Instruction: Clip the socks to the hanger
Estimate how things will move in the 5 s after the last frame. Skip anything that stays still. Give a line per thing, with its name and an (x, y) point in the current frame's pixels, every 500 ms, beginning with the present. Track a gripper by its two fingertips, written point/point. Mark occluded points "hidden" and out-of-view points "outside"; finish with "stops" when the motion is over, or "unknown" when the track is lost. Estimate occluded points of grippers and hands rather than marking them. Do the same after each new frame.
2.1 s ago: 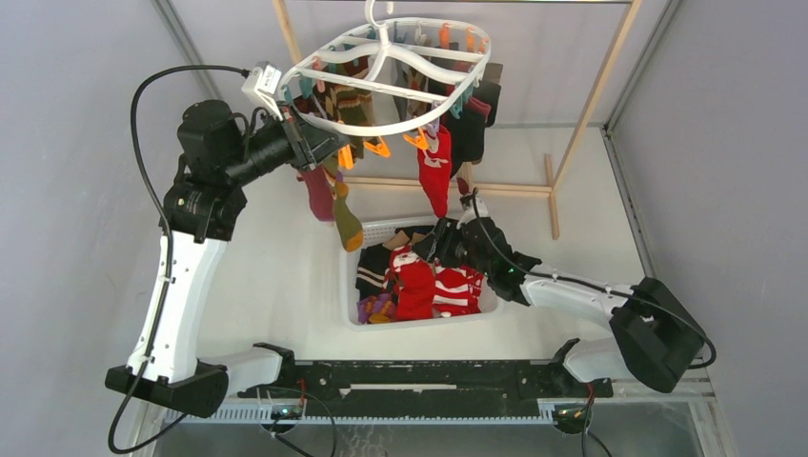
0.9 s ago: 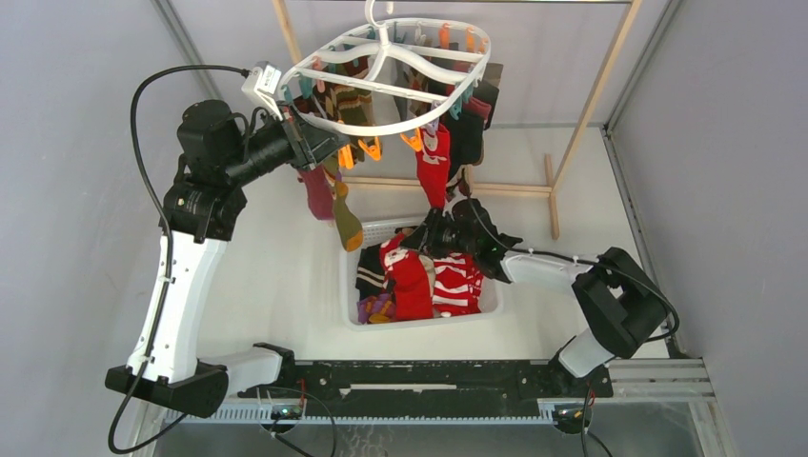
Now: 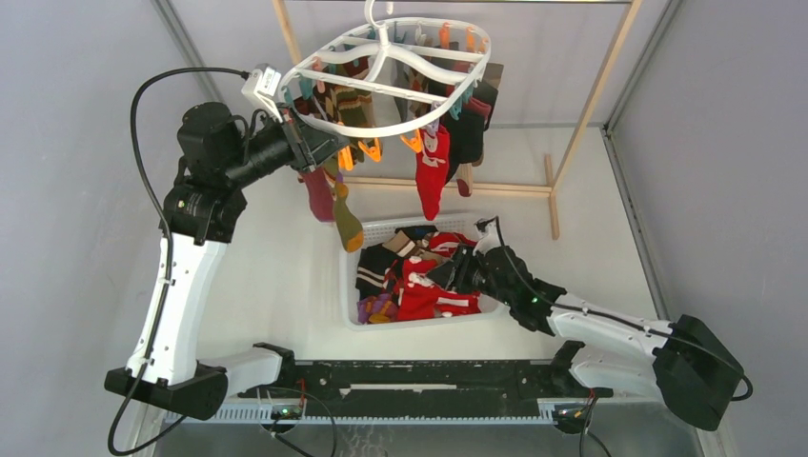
brown and cream striped sock: (422, 259) (424, 260) (427, 261) (425, 260) (424, 259) (418, 256) (411, 253) (410, 253) (406, 246) (402, 262) (419, 280)
red Santa sock: (419, 289) (415, 284) (412, 279) (410, 278) (409, 278) (405, 280) (400, 283) (408, 299) stops
robot's right gripper: (428, 273)/(437, 274) (423, 258)/(436, 264) (412, 245)/(425, 253) (403, 232)/(413, 239) (395, 228)/(405, 235) (397, 226)/(397, 226) (384, 214)/(384, 214) (400, 224)/(400, 224) (389, 198)/(389, 198) (405, 238)/(405, 238) (457, 247)/(458, 248)

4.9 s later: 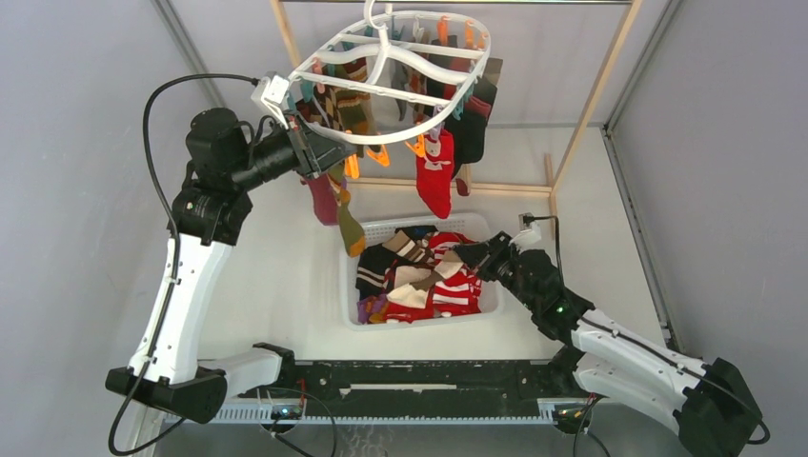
brown and cream striped sock: (419, 280) (416, 277) (413, 273) (412, 272) (412, 272) (408, 266) (386, 257) (365, 257) (364, 234) (379, 225) (376, 229)
robot's right gripper: (456, 247)/(456, 247) (449, 239)/(469, 249) (444, 235)/(463, 246) (434, 237)/(446, 247) (435, 237)/(442, 243) (432, 230)/(432, 230) (380, 223)/(380, 223) (352, 223)/(352, 223) (357, 187)/(357, 187) (369, 177)/(369, 177) (370, 183)/(370, 183)

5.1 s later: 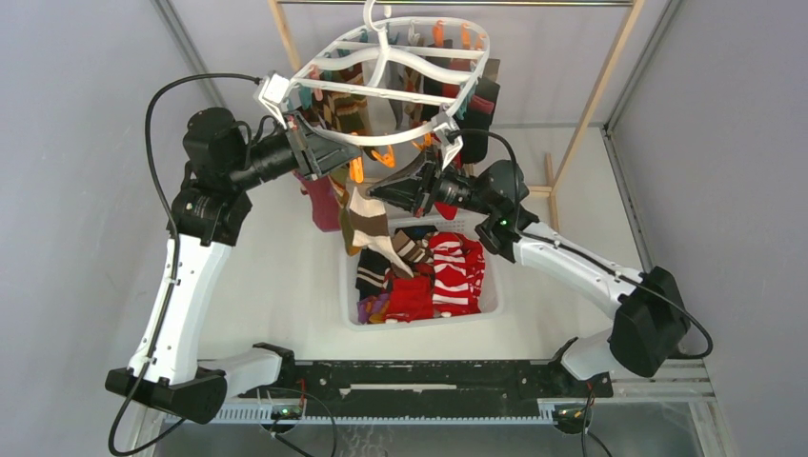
brown and cream striped sock: (374, 230) (362, 230) (359, 221) (367, 227) (369, 221) (369, 220) (370, 220) (369, 216) (365, 215) (362, 216) (359, 217)
orange clip: (384, 157) (385, 154) (391, 155) (393, 154) (394, 154) (393, 154) (396, 152) (400, 150) (404, 146) (394, 150) (387, 154)
robot's left gripper: (360, 150)/(360, 150) (361, 148)/(361, 148) (364, 151)/(364, 151) (365, 149)/(365, 149) (365, 150)/(365, 150) (366, 151)/(366, 151) (362, 150)/(365, 152) (356, 157)/(369, 164) (357, 192)/(367, 199) (358, 195)/(358, 195) (356, 197)/(356, 197)
robot's right gripper: (368, 187)/(368, 187) (363, 190)/(363, 190) (369, 178)/(369, 178) (371, 181)/(371, 181) (372, 179)/(372, 179) (372, 171)/(372, 171) (372, 171)/(372, 171) (371, 169)/(371, 169) (370, 170)/(370, 170) (391, 180)/(397, 168) (390, 171)/(407, 161)

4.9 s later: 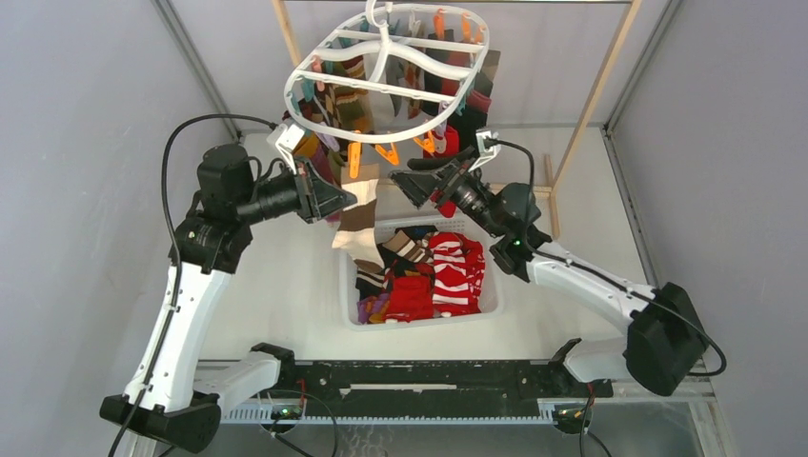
brown and cream striped sock: (359, 217) (357, 218) (353, 216) (360, 195) (355, 198) (358, 189) (357, 188) (356, 187) (354, 184) stops
orange clip: (353, 159) (352, 157) (350, 153) (341, 141) (335, 134) hidden hidden hidden hidden hidden hidden
orange clip: (388, 154) (385, 152) (384, 149) (377, 145) (367, 142) (362, 141) (360, 142) (361, 143) (361, 152) stops
robot's left gripper: (356, 198)/(356, 198) (355, 198)/(355, 198) (350, 195)/(350, 195) (319, 182)/(344, 188) (327, 160)/(351, 163) (349, 142)/(370, 143) (357, 140)/(375, 141) (364, 139)/(371, 139) (366, 138)/(368, 138) stops
robot's right gripper: (393, 171)/(409, 160) (387, 163)/(398, 153) (386, 157)/(389, 153) (381, 154)/(382, 152) (362, 153)/(365, 151) (360, 154)/(362, 152) (356, 154)/(359, 153) (355, 156)/(358, 154) (368, 183)/(385, 173) (408, 240)/(429, 231) (434, 288)/(457, 282)

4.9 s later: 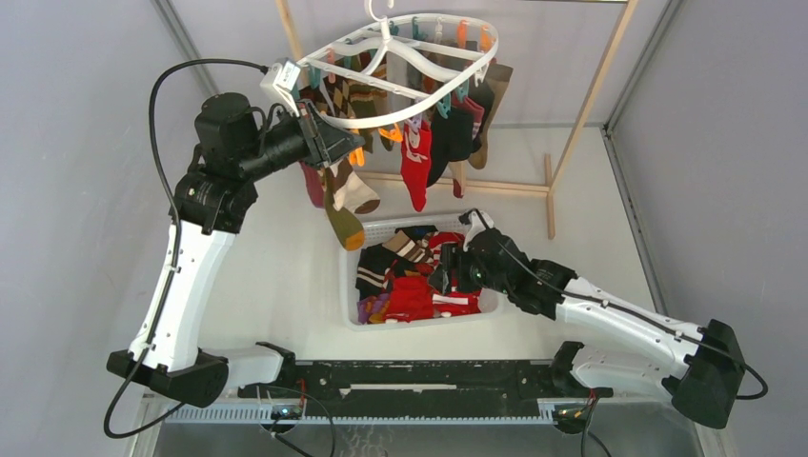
red and white striped sock: (454, 283) (454, 283) (454, 283) (454, 283) (453, 283) (450, 282) (447, 281) (436, 282) (419, 284) stops
robot's right gripper: (430, 280)/(452, 275) (449, 297)/(476, 293) (449, 303)/(471, 306) (442, 286)/(442, 286) (435, 299)/(447, 294) (439, 307)/(452, 298) (437, 301)/(437, 301) (431, 278)/(431, 278) (393, 290)/(393, 290) (385, 287)/(400, 268) (403, 311)/(406, 286)

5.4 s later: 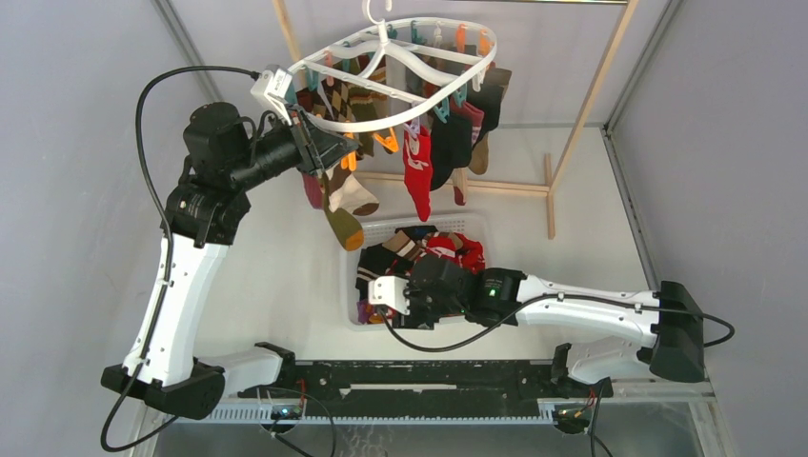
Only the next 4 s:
red and white striped sock: (423, 278) (423, 276) (423, 275) (425, 274) (424, 273) (422, 273) (419, 275) (416, 276) (414, 264)
robot's right gripper: (403, 319)/(402, 297) (404, 322)/(403, 302) (397, 314)/(397, 303) (400, 311)/(400, 302) (407, 313)/(408, 299) (409, 314)/(408, 299) (395, 312)/(394, 302) (390, 311)/(390, 306) (383, 281)/(383, 281)

